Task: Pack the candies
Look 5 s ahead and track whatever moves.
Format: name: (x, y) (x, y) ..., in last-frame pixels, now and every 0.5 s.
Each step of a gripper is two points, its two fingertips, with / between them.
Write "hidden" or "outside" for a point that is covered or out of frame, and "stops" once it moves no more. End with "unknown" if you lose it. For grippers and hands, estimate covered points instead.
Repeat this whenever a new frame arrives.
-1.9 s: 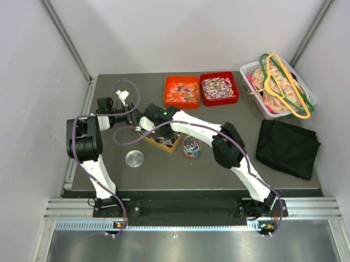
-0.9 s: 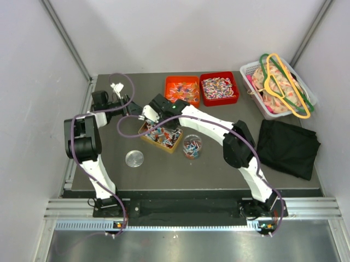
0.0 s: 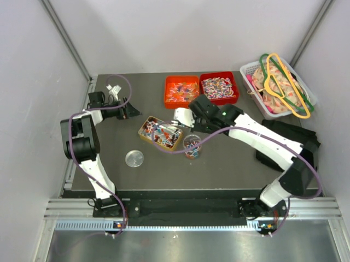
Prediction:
metal scoop: (177, 131) (197, 140) (198, 143) hidden hidden hidden (193, 117) (189, 111) (185, 102) (186, 91) (186, 90)
robot's left gripper: (135, 115)/(142, 113) (134, 116)/(141, 115) (134, 116)/(141, 115) (134, 116)/(141, 116) (134, 116)/(141, 116) (134, 116)/(141, 116) (136, 117)/(143, 116) (141, 122)/(149, 121) (137, 124)/(148, 125) (140, 118)/(147, 121) (142, 120)/(147, 122)
robot's right gripper: (206, 124)/(206, 124) (220, 136)/(220, 136) (223, 137)/(223, 136) (220, 135)/(220, 134) (221, 133)/(221, 133) (220, 132)/(220, 131) (207, 118)/(207, 117) (188, 112)/(188, 112) (187, 104)/(187, 103) (200, 94)/(200, 93) (204, 93)/(204, 92)

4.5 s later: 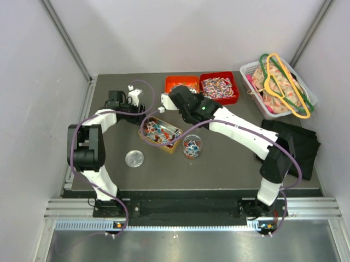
metal scoop: (186, 91) (186, 90) (185, 89) (186, 89) (186, 88) (186, 88) (186, 90) (183, 96) (181, 107) (178, 116) (172, 119)
robot's left gripper: (141, 119)/(148, 121) (142, 120)/(147, 122) (146, 122)/(149, 124) (149, 125)/(150, 125) (155, 127)/(155, 127) (155, 127)/(155, 127) (147, 122)/(147, 122) (140, 120)/(145, 121) (140, 119)/(152, 121) (137, 118)/(148, 117) (140, 118)/(149, 117)
robot's right gripper: (201, 94)/(201, 93) (203, 93)/(204, 92) (203, 93)/(203, 93) (206, 97)/(206, 96) (208, 96)/(209, 95) (208, 96)/(208, 95) (208, 96)/(208, 95) (201, 101)/(201, 100) (191, 111)/(191, 110) (184, 113)/(184, 113) (181, 119)/(181, 119)

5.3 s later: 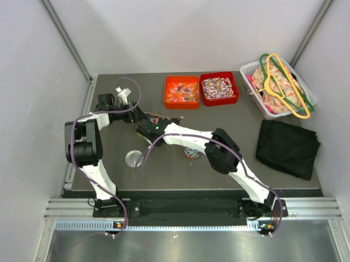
metal scoop: (168, 121) (164, 120) (163, 121) (160, 123) (158, 124) hidden hidden hidden (167, 130) (182, 134) (198, 139)
robot's left gripper: (142, 119)/(150, 118) (143, 121)/(150, 120) (143, 121)/(151, 120) (143, 121)/(151, 120) (144, 121)/(151, 120) (144, 121)/(151, 120) (144, 121)/(151, 120) (142, 112)/(148, 110) (138, 104)/(143, 102) (133, 102)/(138, 100) (132, 108)/(138, 107)
robot's right gripper: (178, 120)/(177, 119) (173, 118)/(173, 118) (172, 119)/(172, 118) (175, 121)/(174, 120) (165, 123)/(164, 122) (166, 130)/(166, 130) (174, 130)/(173, 129) (174, 129)/(174, 128) (176, 126)/(176, 125) (200, 123)/(200, 122) (223, 133)/(223, 132)

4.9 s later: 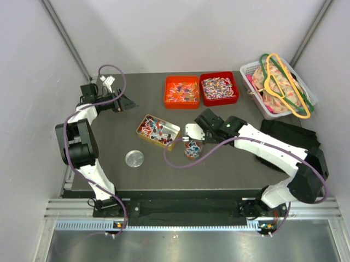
metal scoop: (197, 139) (199, 142) hidden hidden hidden (175, 128) (173, 127) stops
robot's left gripper: (132, 106)/(138, 105) (131, 111)/(138, 109) (131, 111)/(138, 110) (131, 111)/(138, 110) (132, 110)/(138, 109) (149, 109)/(153, 109) (156, 108)/(160, 109) (156, 110)/(160, 111) (156, 111)/(160, 112) (158, 111)/(161, 113) (146, 105)/(150, 106)
robot's right gripper: (220, 133)/(220, 132) (225, 133)/(225, 133) (224, 136)/(223, 135) (223, 133)/(222, 132) (219, 127)/(219, 126) (201, 113)/(201, 112) (187, 112)/(187, 112) (183, 110)/(183, 109) (181, 111)/(181, 110) (180, 112)/(180, 111) (180, 115)/(181, 114)

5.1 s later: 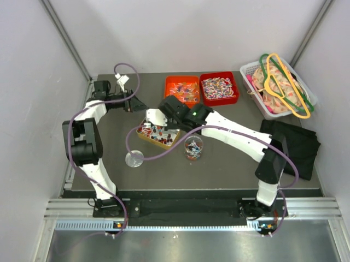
metal scoop: (172, 126) hidden hidden hidden hidden hidden hidden hidden hidden hidden (166, 133)
robot's left gripper: (144, 107)/(149, 107) (145, 118)/(149, 118) (145, 121)/(149, 121) (146, 123)/(149, 124) (146, 124)/(148, 126) (146, 125)/(148, 127) (146, 122)/(145, 124) (144, 122)/(144, 126) (142, 118)/(143, 122) (141, 112)/(141, 117) (145, 116)/(150, 117)
robot's right gripper: (180, 118)/(180, 117) (181, 128)/(181, 128) (178, 127)/(178, 126) (171, 126)/(171, 126) (166, 130)/(166, 129) (162, 131)/(162, 131) (159, 136)/(159, 135) (159, 137)/(159, 136) (159, 131)/(159, 130) (170, 131)/(170, 131) (177, 118)/(177, 117)

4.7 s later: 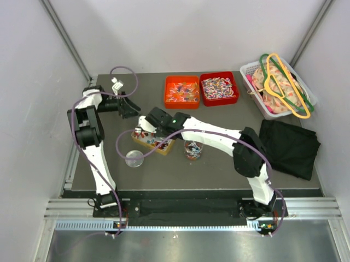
yellow candy tin: (154, 136) (154, 136) (154, 136) (154, 136) (154, 136) (154, 136) (153, 136) (153, 136) (157, 134) (169, 125) (174, 125)
metal scoop: (162, 133) (168, 133) (188, 137) (199, 142) hidden hidden (197, 109) (196, 108) (193, 110) hidden hidden
blue lollipop: hidden (110, 152) (104, 150) (100, 151) (108, 153) (109, 144) (102, 145) hidden hidden hidden hidden
robot's left gripper: (141, 109)/(141, 114) (144, 103)/(151, 105) (139, 106)/(149, 107) (130, 107)/(143, 110) (127, 115)/(141, 118) (127, 118)/(141, 122) (131, 121)/(138, 123) (138, 122)/(143, 125) (143, 123)/(143, 123) (154, 114)/(154, 114) (160, 115)/(160, 115)
robot's right gripper: (171, 128)/(172, 127) (187, 121)/(187, 120) (219, 132)/(219, 132) (225, 133)/(224, 132) (219, 133)/(218, 132) (216, 124)/(215, 123) (211, 110)/(211, 109) (209, 109)/(209, 108) (205, 110)/(205, 109) (197, 114)/(197, 114) (198, 115)/(198, 115)

